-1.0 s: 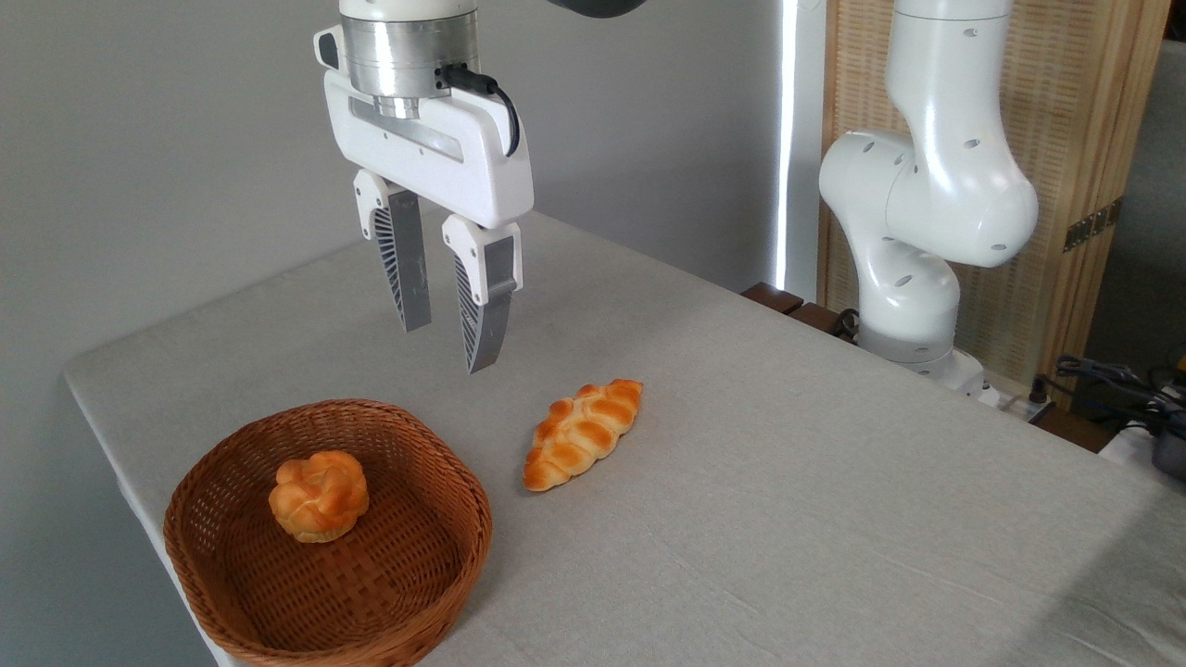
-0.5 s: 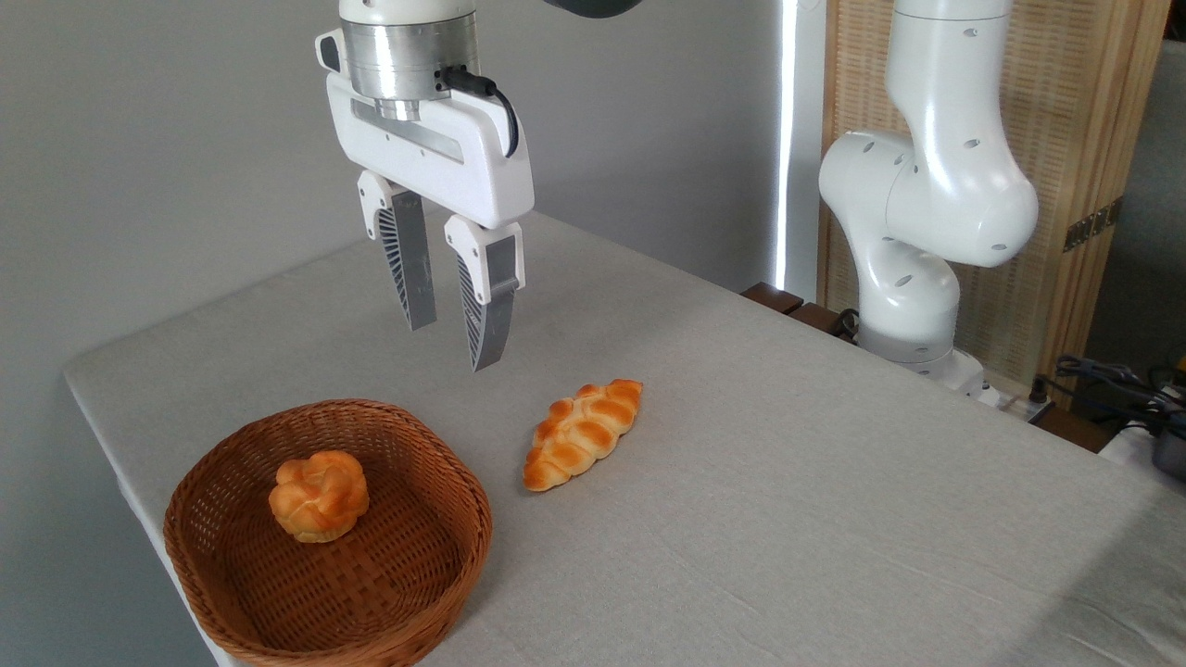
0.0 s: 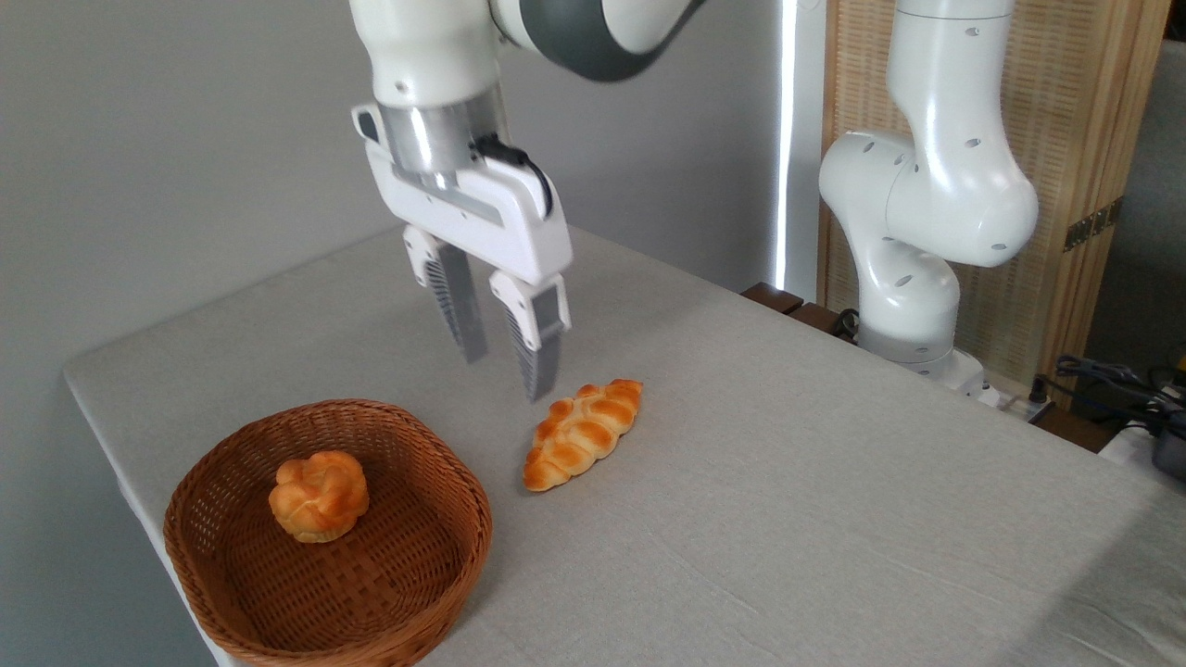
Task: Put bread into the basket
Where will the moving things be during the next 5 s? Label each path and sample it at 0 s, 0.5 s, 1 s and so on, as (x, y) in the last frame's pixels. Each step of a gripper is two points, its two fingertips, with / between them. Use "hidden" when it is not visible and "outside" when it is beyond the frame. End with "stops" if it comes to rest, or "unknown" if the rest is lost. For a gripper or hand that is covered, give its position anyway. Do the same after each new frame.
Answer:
long braided bread: (582, 434) (582, 434) (582, 434) (582, 434) (582, 434) (578, 429) (547, 396) (395, 356) (324, 461) (313, 588) (311, 615)
robot gripper: (476, 359)/(541, 396) (547, 389)/(608, 424) (547, 395)/(608, 434) (553, 407)/(612, 443) (559, 417)/(614, 451) (557, 411)/(602, 439) (528, 372)/(571, 400) (389, 326)/(424, 363) (306, 365)/(354, 419) (324, 359)/(376, 411) (387, 315)/(447, 359)

